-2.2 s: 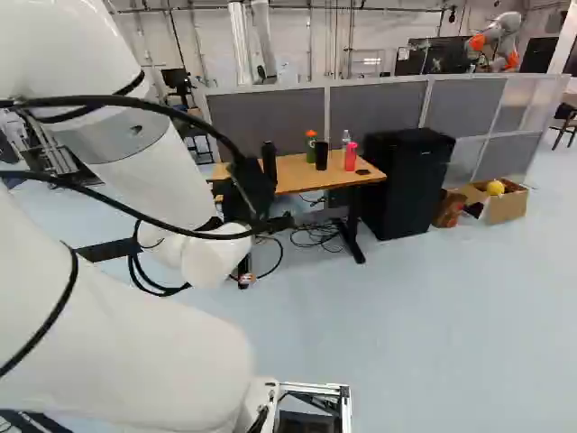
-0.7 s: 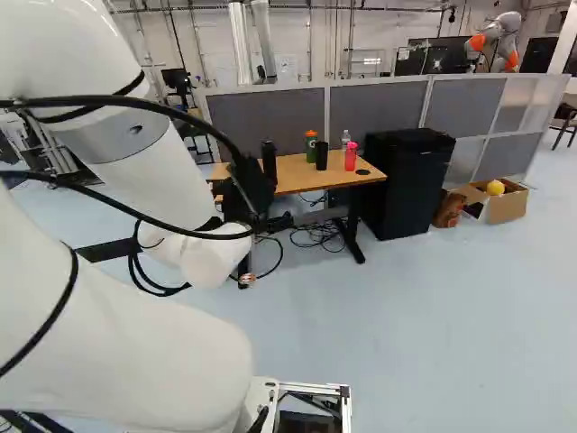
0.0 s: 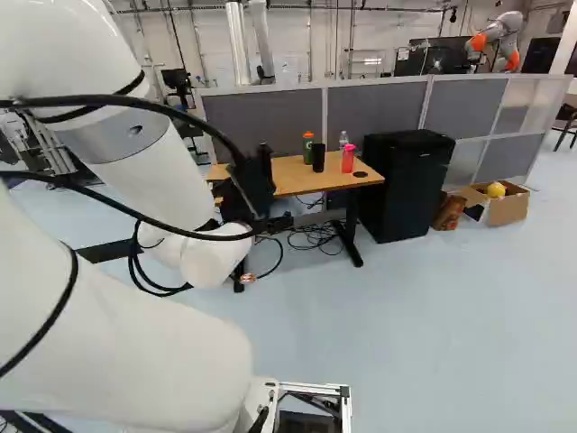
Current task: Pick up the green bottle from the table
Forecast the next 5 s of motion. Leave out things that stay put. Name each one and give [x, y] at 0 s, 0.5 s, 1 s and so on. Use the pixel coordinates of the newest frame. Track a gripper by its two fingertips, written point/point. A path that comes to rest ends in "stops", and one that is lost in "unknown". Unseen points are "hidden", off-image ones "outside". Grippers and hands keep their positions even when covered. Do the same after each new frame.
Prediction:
green bottle with orange cap: [308, 148] [302, 153] [297, 159] [303, 165] [295, 173] [286, 179] stops
robot gripper: [242, 217]/[288, 216] [242, 217]/[288, 216] [242, 217]/[288, 216] [242, 217]/[288, 216] [242, 217]/[288, 216] [242, 217]/[289, 215] [247, 214]/[292, 212] [254, 206]/[297, 204] [259, 197]/[300, 195] [263, 187]/[301, 185] [265, 177]/[302, 175]

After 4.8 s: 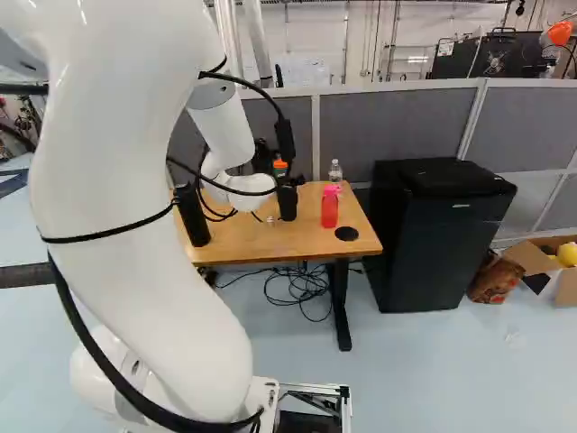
robot gripper: [264, 180]/[302, 178] [267, 173]/[303, 171] [267, 170]/[302, 168] [268, 166]/[301, 164] [268, 167]/[300, 166] [269, 168]/[298, 167] [272, 168]/[292, 167] [273, 168]/[289, 167] [272, 167]/[288, 166] stops

